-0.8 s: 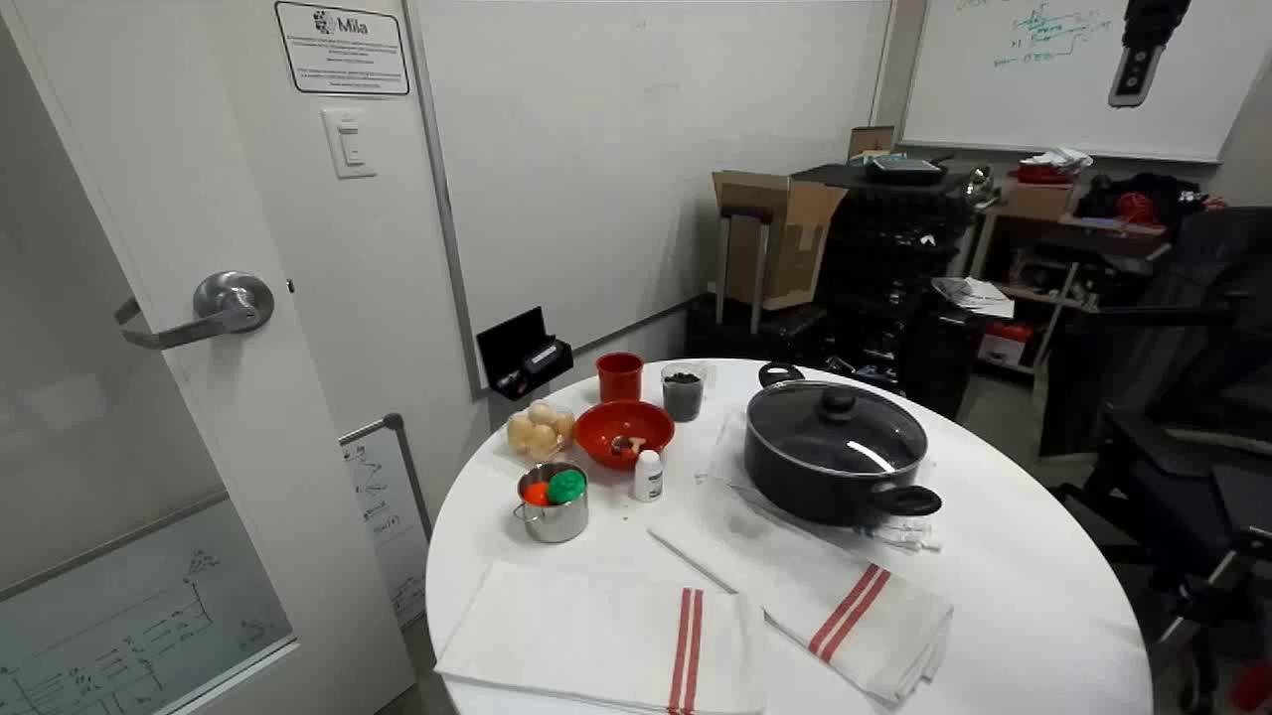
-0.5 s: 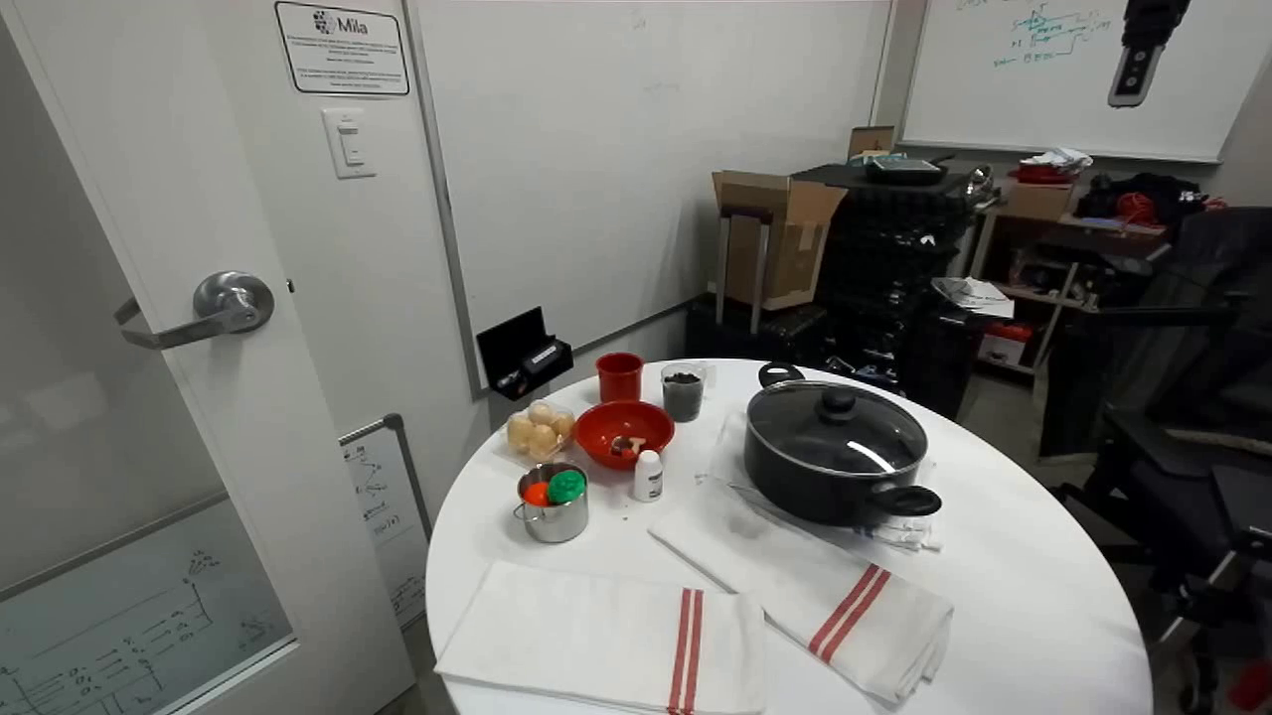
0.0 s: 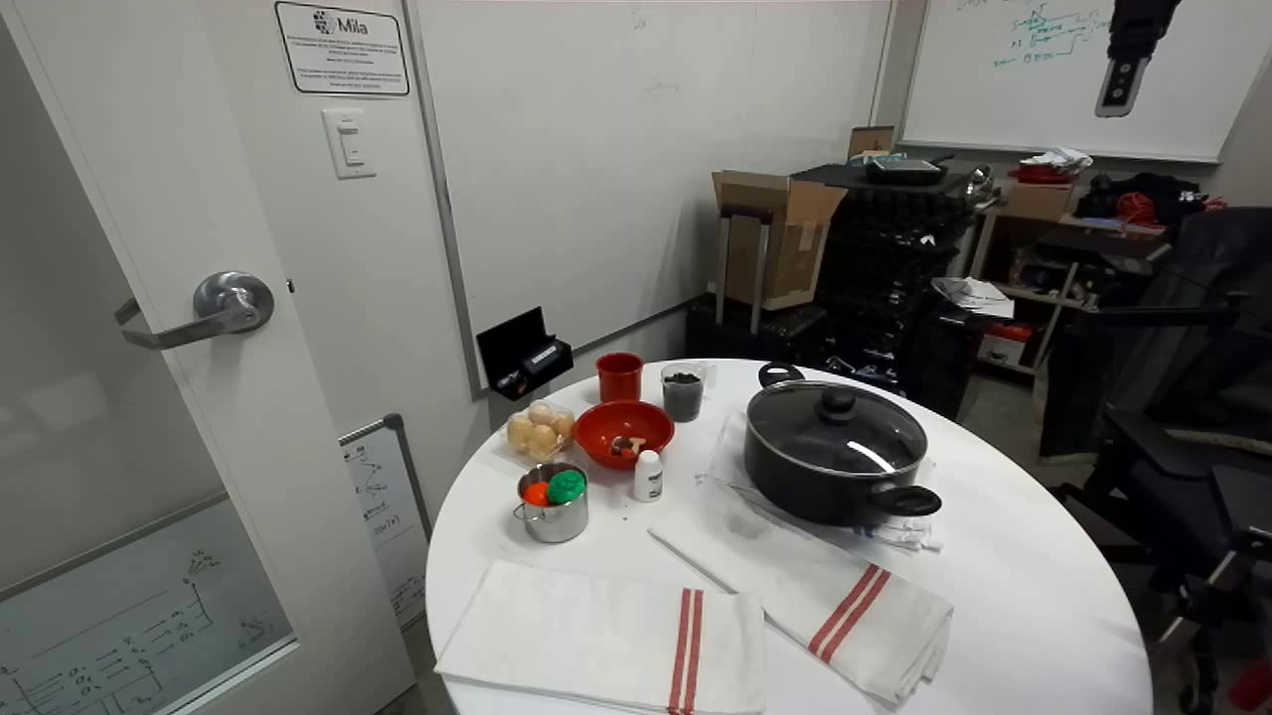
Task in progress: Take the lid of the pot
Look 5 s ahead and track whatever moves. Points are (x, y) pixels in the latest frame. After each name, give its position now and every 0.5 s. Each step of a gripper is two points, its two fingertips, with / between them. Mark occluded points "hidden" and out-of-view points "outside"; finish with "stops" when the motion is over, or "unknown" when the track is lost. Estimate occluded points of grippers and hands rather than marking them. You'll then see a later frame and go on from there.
glass pot lid with black knob: (837, 425) (837, 425) (837, 425) (837, 425) (837, 425) (837, 425) (837, 425) (837, 425) (830, 411) (818, 390) (801, 386)
gripper: (1112, 114)/(1107, 116) (1011, 189)/(995, 200) (941, 270)/(916, 288) (910, 339)/(873, 361) (901, 368)/(853, 389) (884, 387)/(835, 406) (873, 396)/(827, 412) (859, 402)/(833, 411) (855, 397)/(830, 406) (842, 363)/(816, 371) (822, 347)/(801, 362)

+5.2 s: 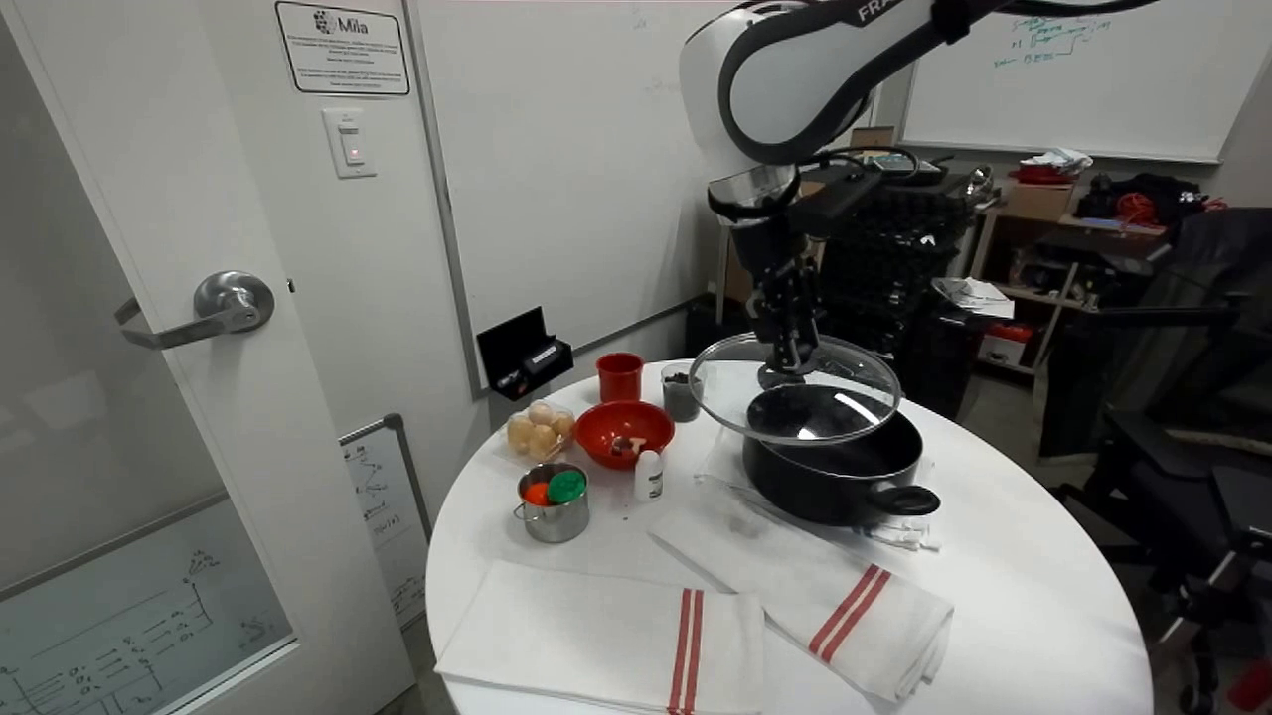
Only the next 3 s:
glass pot lid with black knob: (795, 387) (764, 407) (743, 465) (730, 507) (715, 550) (705, 577) (698, 590)
gripper: (811, 346)/(794, 365) (775, 355)/(768, 382) (749, 411)/(750, 439) (735, 453)/(738, 482) (722, 497)/(725, 526) (711, 525)/(713, 555) (697, 525)/(702, 571)

